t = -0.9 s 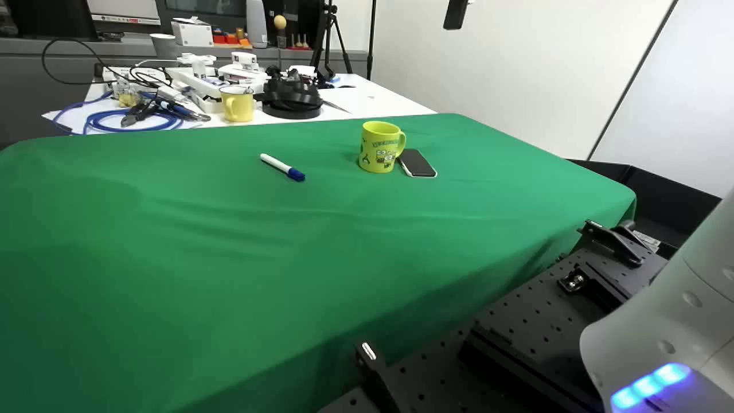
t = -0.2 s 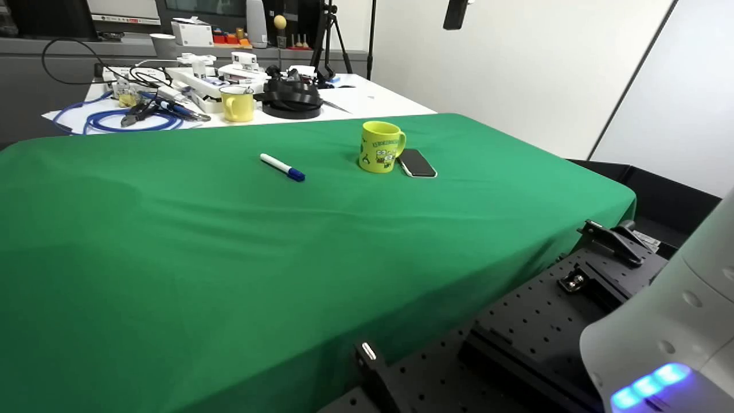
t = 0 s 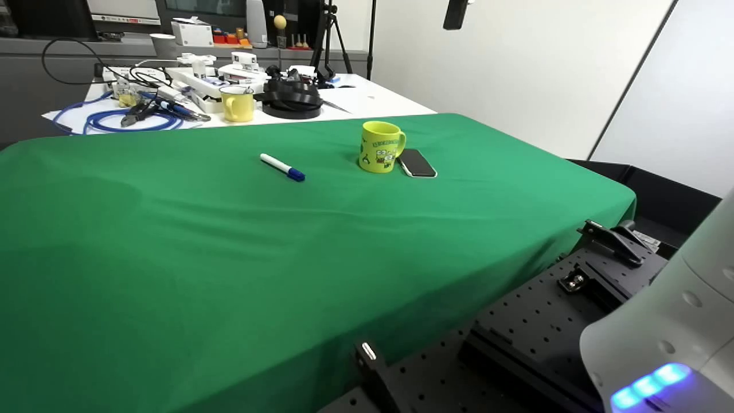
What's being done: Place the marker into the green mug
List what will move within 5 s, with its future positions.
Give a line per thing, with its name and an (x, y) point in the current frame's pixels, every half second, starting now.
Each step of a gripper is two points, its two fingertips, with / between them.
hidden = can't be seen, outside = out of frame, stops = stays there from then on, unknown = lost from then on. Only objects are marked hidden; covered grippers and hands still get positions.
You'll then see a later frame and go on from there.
gripper: (448, 29)/(388, 0) (442, 36)/(392, 25) (387, 40)/(351, 43) (345, 26)/(309, 26) (343, 27)/(308, 28) (312, 86)/(277, 93) (321, 148)/(289, 163) (329, 157)/(298, 173) (326, 158)/(293, 171) (325, 162)/(291, 174) (318, 165)/(282, 177)

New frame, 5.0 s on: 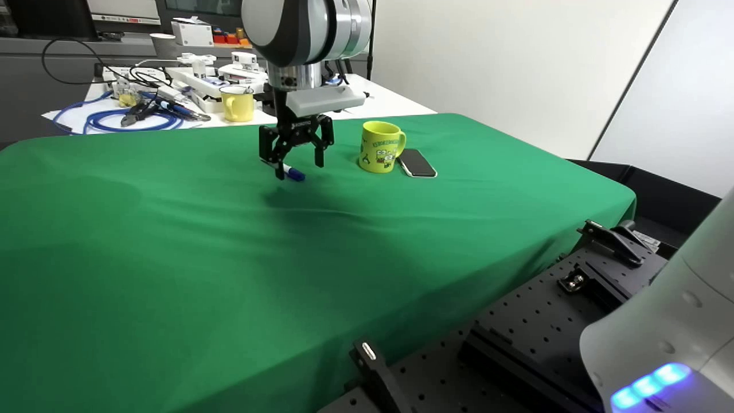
white marker with blue cap: (282, 168) (282, 168) (283, 167) (292, 163) (329, 118) (373, 83) (394, 79) (396, 84) (392, 94) (391, 114) (388, 136)
gripper: (318, 165)/(282, 177) (312, 172)/(284, 182) (299, 175)/(290, 178) (308, 169)/(300, 171) (338, 123)/(330, 124) (390, 71)/(381, 70) (410, 69)/(400, 66) (407, 73)/(398, 69) (402, 83)/(393, 79) (400, 100)/(391, 96) (399, 122)/(386, 117)

